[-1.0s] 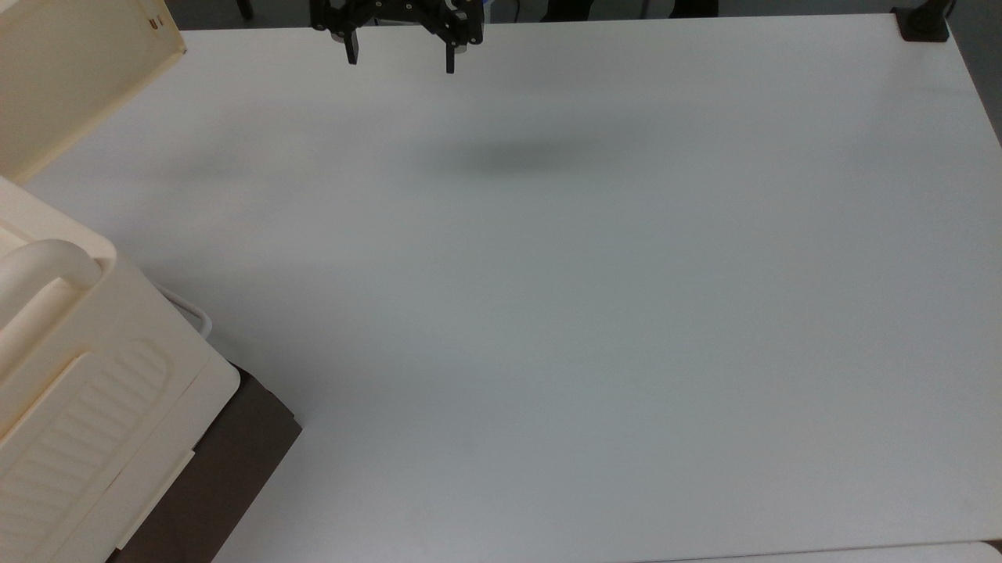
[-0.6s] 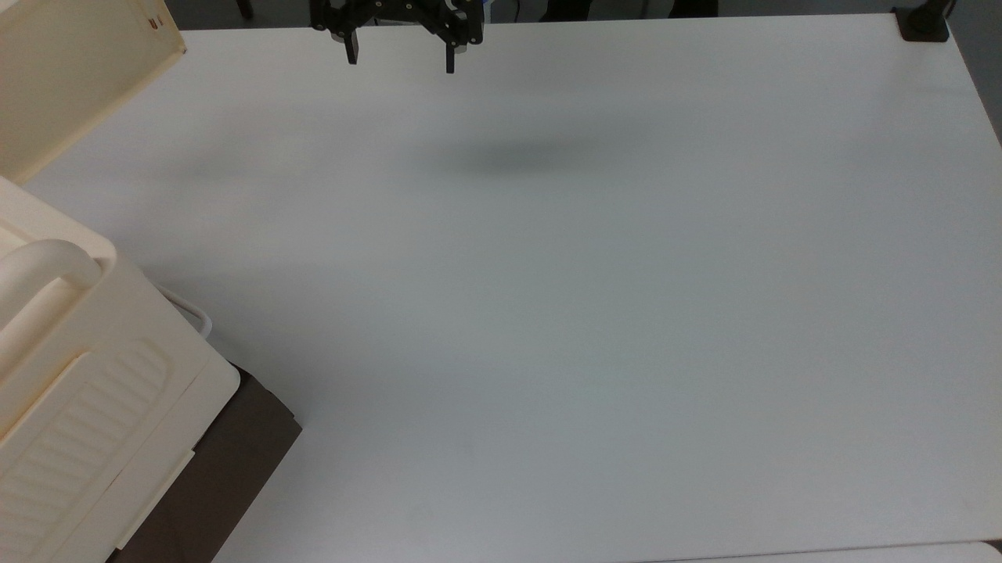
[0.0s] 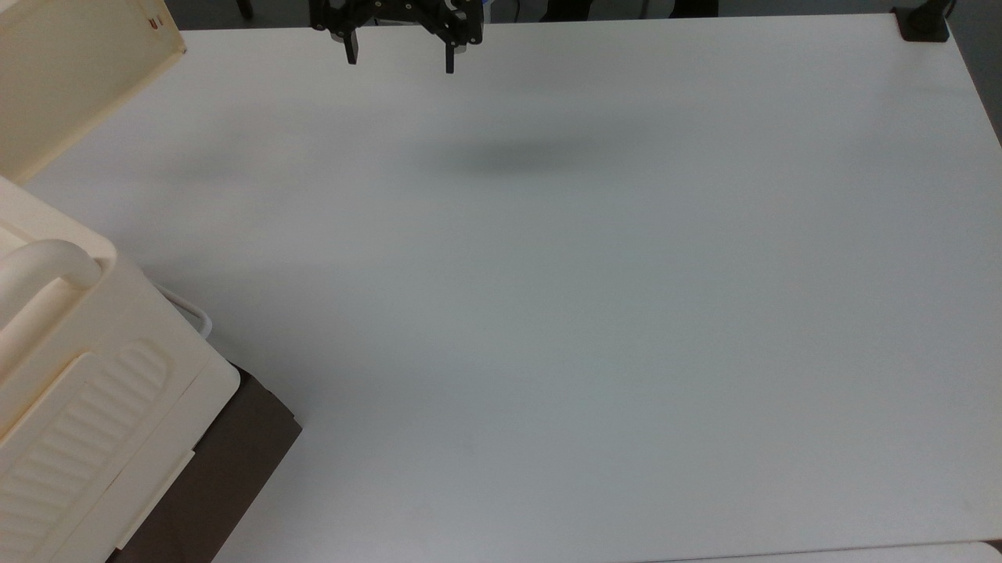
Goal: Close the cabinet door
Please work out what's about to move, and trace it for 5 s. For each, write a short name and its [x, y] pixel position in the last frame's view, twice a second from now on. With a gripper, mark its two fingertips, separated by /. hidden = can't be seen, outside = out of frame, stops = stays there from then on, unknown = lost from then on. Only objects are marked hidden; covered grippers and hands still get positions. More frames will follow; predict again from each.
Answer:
cream cabinet door: [70, 72] [70, 72] [70, 72] [70, 72] [70, 72] [70, 72] [70, 72] [70, 72] [111, 127] [85, 232] [83, 241]
gripper: [358, 61]/[446, 68] [373, 69]/[429, 71] [400, 70]/[401, 70] [381, 53]/[382, 53] outside outside outside outside [27, 50]/[28, 50] [8, 68]/[9, 68] outside

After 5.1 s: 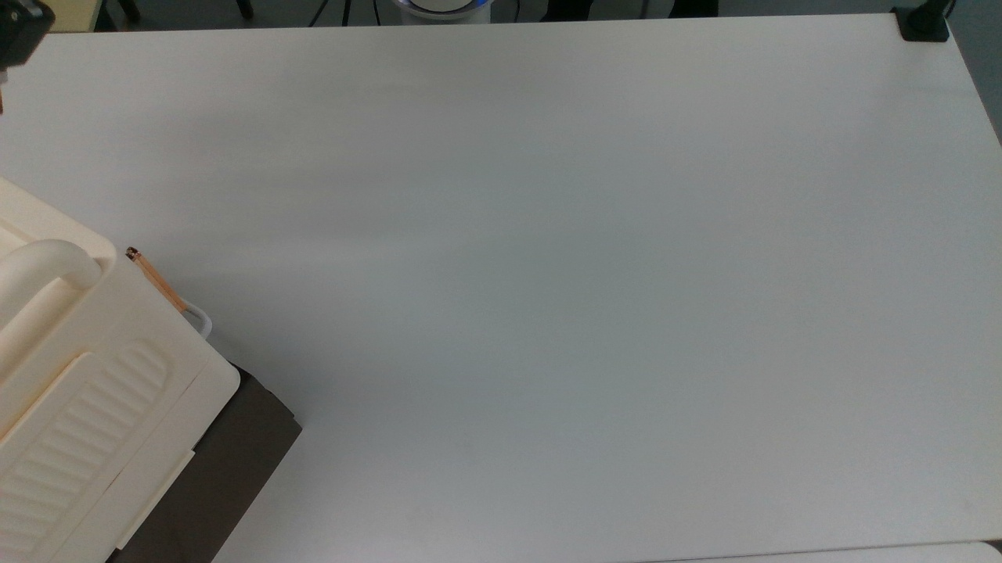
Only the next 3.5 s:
gripper: outside outside outside outside [101, 199]/[102, 199] [310, 115]/[310, 115] [385, 67]/[389, 67] [351, 70]/[416, 71]

